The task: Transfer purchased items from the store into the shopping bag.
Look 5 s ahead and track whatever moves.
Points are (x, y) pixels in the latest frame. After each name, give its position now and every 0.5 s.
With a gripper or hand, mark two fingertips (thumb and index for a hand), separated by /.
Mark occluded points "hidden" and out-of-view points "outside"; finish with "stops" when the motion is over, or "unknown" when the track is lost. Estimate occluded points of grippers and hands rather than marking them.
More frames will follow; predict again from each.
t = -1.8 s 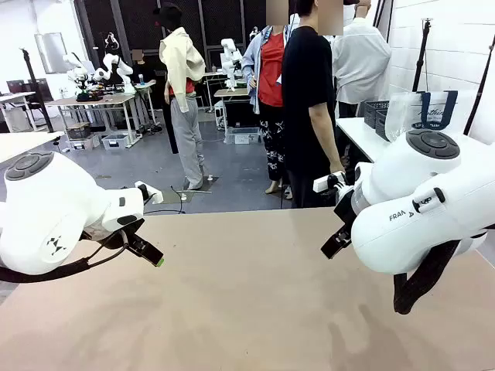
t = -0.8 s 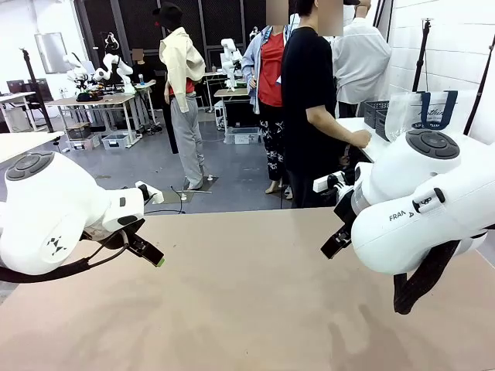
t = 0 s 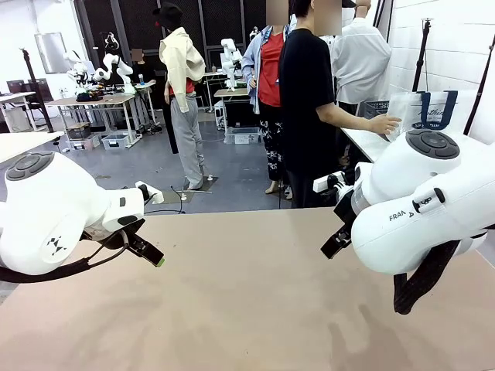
translucent white shopping bag with navy handles: (428, 124) (428, 124) (422, 120) (409, 114) (394, 108) (370, 113) (304, 156) (255, 197) (241, 220) (235, 231) (234, 235)
hand on the left: (388, 115)/(401, 120) (393, 115)/(398, 117) (386, 108)/(391, 111) (368, 103)/(373, 104) (348, 100)/(353, 102) (321, 104)/(326, 107) (284, 128)/(282, 133) (263, 155)/(252, 158) (245, 174)/(232, 180) (223, 186)/(212, 195) (220, 190)/(210, 199)
hand on the right: outside outside (358, 139)/(352, 145) (360, 132)/(369, 142) (358, 134)/(372, 143) outside outside (282, 195)/(287, 221) (267, 206)/(274, 235) (258, 214)/(269, 245) (258, 218)/(270, 254)
robot's left gripper: (160, 264)/(136, 249) (160, 264)/(136, 249) (160, 264)/(136, 249) (160, 264)/(136, 249) (160, 264)/(136, 249) (160, 264)/(136, 249) (160, 264)/(136, 249) (160, 264)/(136, 249) (160, 264)/(136, 249) (171, 264)/(149, 250) (157, 222)/(136, 211)
robot's right gripper: (351, 237)/(325, 255) (351, 237)/(325, 255) (351, 237)/(325, 255) (351, 237)/(325, 255) (351, 237)/(325, 255) (351, 237)/(325, 255) (351, 237)/(325, 255) (351, 237)/(325, 255) (350, 237)/(325, 256) (334, 240)/(308, 257) (334, 207)/(309, 222)

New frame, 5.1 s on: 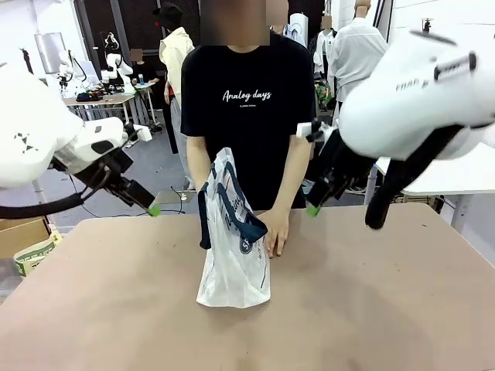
dark gray plastic basket: hidden (411, 124) (411, 124) (411, 124) (411, 124) (411, 124) (411, 124) (412, 124) (413, 124) (419, 125) (421, 134)
brown spiral notebook: hidden (411, 126) (411, 126) (411, 126) (411, 126) (411, 126) (412, 126) (413, 126) (414, 125) (420, 126) (421, 136)
hand on the left: (220, 190)/(210, 200) (251, 178)/(234, 188) (239, 175)/(229, 186) (230, 173)/(224, 185) (233, 176)/(227, 188) (270, 199)/(263, 210) (299, 211)/(295, 220) (316, 206)/(318, 212) (329, 201)/(336, 204) (323, 197)/(329, 200) (298, 196)/(301, 201)
hand on the right: (258, 219)/(270, 255) (281, 206)/(295, 223) (317, 205)/(328, 215) (334, 200)/(342, 207) (320, 182)/(327, 192) (341, 156)/(341, 165) (360, 135)/(356, 145) (375, 122)/(373, 133) (386, 112)/(385, 126) (391, 111)/(389, 126) (391, 114)/(386, 128)
robot's left gripper: (157, 213)/(135, 203) (160, 197)/(138, 187) (170, 191)/(146, 185) (197, 173)/(168, 174) (199, 172)/(170, 174) (206, 164)/(176, 169) (212, 172)/(182, 179) (211, 175)/(181, 183) (210, 186)/(180, 194) (212, 188)/(187, 194) (207, 192)/(196, 194)
robot's right gripper: (333, 197)/(309, 211) (332, 170)/(308, 181) (316, 159)/(289, 167) (283, 151)/(252, 153) (281, 149)/(250, 151) (264, 152)/(232, 151) (247, 161)/(215, 159) (249, 171)/(216, 168) (250, 177)/(217, 175) (240, 188)/(220, 187) (232, 188)/(229, 188)

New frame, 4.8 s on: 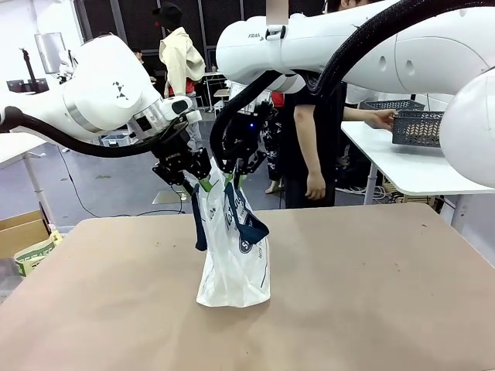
translucent white shopping bag with navy handles: (233, 236) (231, 231) (228, 228) (225, 224) stops
dark gray plastic basket: (425, 129) (413, 141) (399, 167) (385, 203) (370, 239) (364, 250) stops
brown spiral notebook: (425, 131) (415, 143) (400, 169) (382, 204) (364, 239) (354, 250) (354, 251) (353, 247) (341, 197) (277, 134) (226, 96)
yellowish adhesive tape roll: hidden hidden hidden hidden (333, 237) (325, 250) (325, 251) (325, 251) (324, 247) stops
white glue bottle with blue tip: hidden hidden hidden hidden (337, 224) (328, 236) stops
hand on the left: (306, 196)/(312, 199) (286, 198)/(285, 204) (272, 192)/(268, 200) (262, 181)/(258, 189) (252, 169)/(248, 178) (247, 168)/(248, 176) (256, 163)/(259, 172) (309, 155)/(313, 164) (319, 151)/(328, 164) (265, 105)/(264, 112) (221, 73)/(212, 74)
hand on the right: (397, 112)/(393, 126) (383, 116)/(376, 131) (372, 133)/(367, 148) (362, 158)/(362, 172) (352, 182)/(357, 196) (338, 192)/(346, 204) (342, 199)/(355, 203) (358, 221)/(377, 229) (369, 187)/(381, 199) (363, 226)/(383, 233) (355, 259)/(379, 263)
robot's left gripper: (209, 190)/(193, 194) (204, 192)/(201, 193) (181, 194)/(181, 194) (161, 200)/(160, 200) (173, 201)/(172, 201) (178, 206)/(177, 205) stops
robot's right gripper: (236, 189)/(226, 188) (235, 188)/(235, 188) (265, 179)/(265, 179) (281, 181)/(281, 181) (277, 182)/(277, 182) stops

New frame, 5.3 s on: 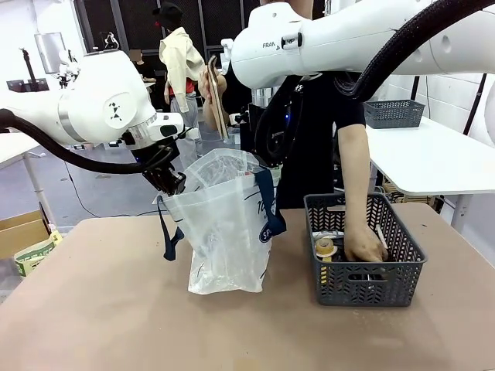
brown spiral notebook: (217, 98) (217, 131) (221, 160) (223, 193) (221, 226) (220, 242) (220, 242) (220, 242) (220, 242) (218, 243) (218, 246)
black stapler: (357, 258) (377, 226) (358, 183) (345, 158) (343, 159) hidden (186, 56) (186, 75) (200, 114) (214, 178) (223, 240)
yellow utility knife: hidden hidden hidden hidden hidden (282, 129) (238, 124) (229, 155) (207, 215) hidden hidden
hand on the left: (216, 73)/(206, 74) (213, 94)/(205, 111) (215, 121)/(209, 136) (219, 151)/(214, 166) (221, 137)/(214, 154) (209, 72)/(201, 87) (184, 41)/(177, 46) (188, 60)/(179, 66) (209, 101)/(201, 104) (233, 145)/(226, 147) (279, 154)/(279, 162)
hand on the right: (352, 259)/(372, 263) (364, 213)/(391, 230) (352, 173)/(369, 192) (344, 149)/(354, 170) (315, 136)/(320, 154) (258, 112)/(252, 124) (217, 101)/(203, 113) (214, 134)/(215, 145) (228, 138)/(224, 150) (277, 137)/(273, 152) (345, 176)/(354, 191)
robot's left gripper: (178, 204)/(178, 204) (173, 204)/(173, 204) (170, 204)/(170, 204) (169, 210)/(169, 209) (169, 209)/(169, 209) (169, 209)/(169, 209) (169, 209)/(169, 209) (170, 209)/(170, 209) (169, 206)/(169, 206) (165, 204)/(165, 204) (163, 203)/(163, 203)

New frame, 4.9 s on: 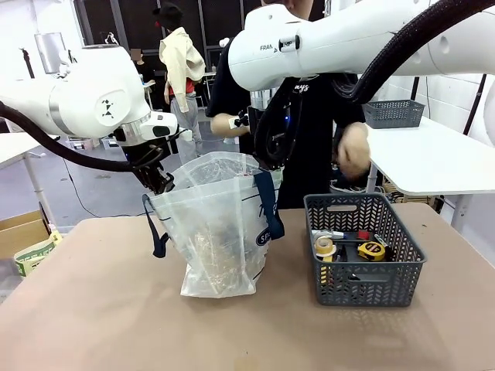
yellow tape measure: (371, 251) (369, 251) (360, 244) (351, 236) (343, 230) hidden hidden (234, 115) (213, 142) (215, 212) (222, 254)
black-handled scissors: (340, 260) (340, 260) (335, 219) (329, 178) (302, 137) (212, 119) (207, 160) hidden hidden hidden hidden
pink highlighter: hidden hidden hidden hidden (291, 141) (203, 117) (200, 153) hidden (237, 287) stops
black pen: (348, 240) hidden hidden hidden (340, 233) stops
small red and black item: (362, 235) hidden hidden hidden hidden (352, 230) stops
hand on the left: (261, 130)/(267, 138) (350, 253)/(326, 261) (338, 217)/(322, 225) (326, 182)/(318, 189) (296, 142)/(293, 152) (213, 107)/(204, 125) (208, 144)/(194, 159) (214, 141)/(209, 160) (206, 134)/(198, 146) (224, 135)/(218, 145) (271, 143)/(274, 157)
hand on the right: (341, 160)/(348, 175) (360, 242)/(379, 258) (352, 236)/(366, 251) (344, 229)/(354, 244) (328, 205)/(331, 220) (281, 128)/(274, 141) (240, 121)/(234, 130) (233, 109)/(223, 120) (210, 129)/(205, 139) (228, 138)/(226, 149) (312, 166)/(324, 176)

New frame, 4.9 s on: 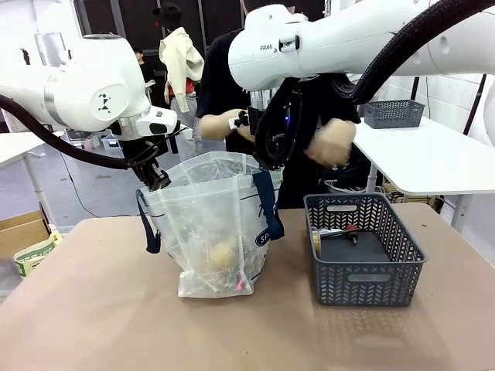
white glue bottle with blue tip: (327, 233) hidden (329, 234) (334, 229) (329, 177) hidden (221, 100) (219, 122) hidden (239, 274) (239, 274)
black pen: (340, 233) hidden hidden (343, 223) (327, 176) hidden (211, 100) (209, 119) hidden hidden hidden
small red and black item: (352, 230) hidden hidden (370, 209) (381, 162) hidden hidden hidden hidden hidden (203, 220)
hand on the left: (258, 125)/(263, 138) (324, 216)/(316, 234) (335, 234)/(325, 248) (336, 228)/(328, 240) (327, 174)/(330, 186) (289, 153)/(292, 164) (239, 120)/(242, 131) (221, 116)/(218, 133) (223, 149)/(211, 169) (206, 138)/(198, 151) (202, 131)/(195, 139)
hand on the right: (306, 152)/(319, 162) (337, 221)/(342, 232) (340, 229)/(348, 247) (357, 214)/(370, 227) (375, 163)/(381, 174) (362, 203)/(370, 215) (350, 226)/(358, 239) (346, 216)/(351, 231) (285, 161)/(282, 170) (220, 132)/(222, 140) (197, 152)/(199, 164)

